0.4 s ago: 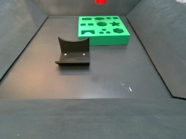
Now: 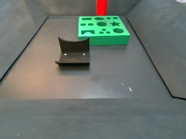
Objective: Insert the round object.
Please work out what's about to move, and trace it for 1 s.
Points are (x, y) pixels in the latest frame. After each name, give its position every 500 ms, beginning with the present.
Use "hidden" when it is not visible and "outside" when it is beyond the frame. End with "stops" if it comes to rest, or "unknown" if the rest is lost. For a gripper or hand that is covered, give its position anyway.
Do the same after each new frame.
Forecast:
red cylinder peg: (102, 8) (102, 12) (103, 14)

